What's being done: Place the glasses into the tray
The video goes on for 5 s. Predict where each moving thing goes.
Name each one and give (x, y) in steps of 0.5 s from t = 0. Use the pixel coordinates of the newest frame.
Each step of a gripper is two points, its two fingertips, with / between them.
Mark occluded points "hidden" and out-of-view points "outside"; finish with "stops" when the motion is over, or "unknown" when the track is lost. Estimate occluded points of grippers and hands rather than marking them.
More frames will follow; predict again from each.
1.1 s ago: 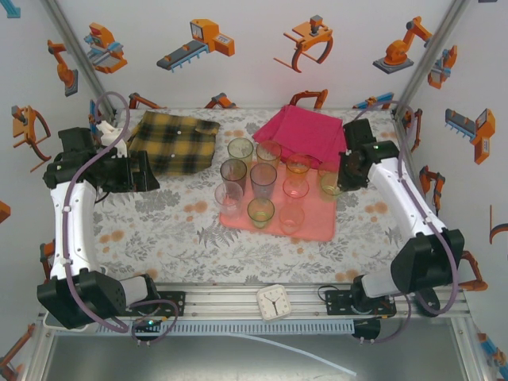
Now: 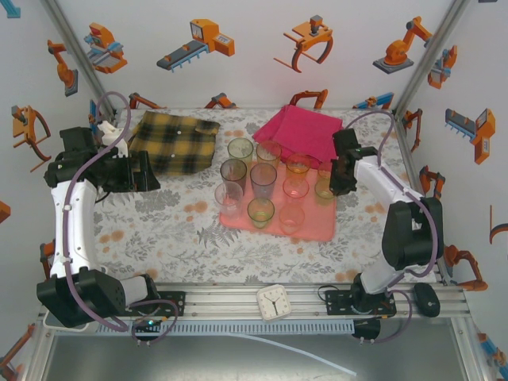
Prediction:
robot's left gripper: (129, 173)/(156, 172) (129, 173)/(156, 172) (129, 173)/(156, 172) (130, 173)/(156, 172) (128, 171)/(155, 170) (124, 158)/(152, 157) (134, 148)/(158, 144) (128, 148)/(154, 145) (120, 153)/(148, 148) (131, 176)/(156, 169) (134, 179)/(158, 174)
robot's right gripper: (339, 183)/(340, 183) (340, 187)/(342, 187) (339, 187)/(343, 188) (337, 187)/(344, 188) (338, 177)/(347, 179) (344, 151)/(354, 153) (340, 135)/(351, 138) (341, 132)/(366, 141) (355, 127)/(381, 138) (366, 140)/(394, 151) (372, 144)/(401, 154)

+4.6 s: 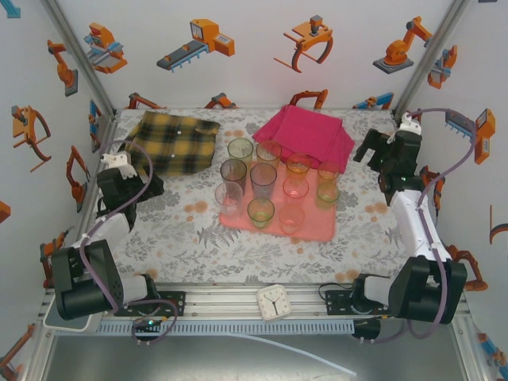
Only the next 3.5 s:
robot's left gripper: (131, 178)/(156, 172) (134, 182)/(159, 177) (140, 186)/(164, 181) (141, 183)/(166, 180) (142, 182)/(167, 179) stops
robot's right gripper: (368, 140)/(396, 151) (372, 148)/(401, 158) (371, 164)/(400, 173) (365, 177)/(392, 186) (354, 182)/(380, 190) (348, 180)/(374, 186) stops

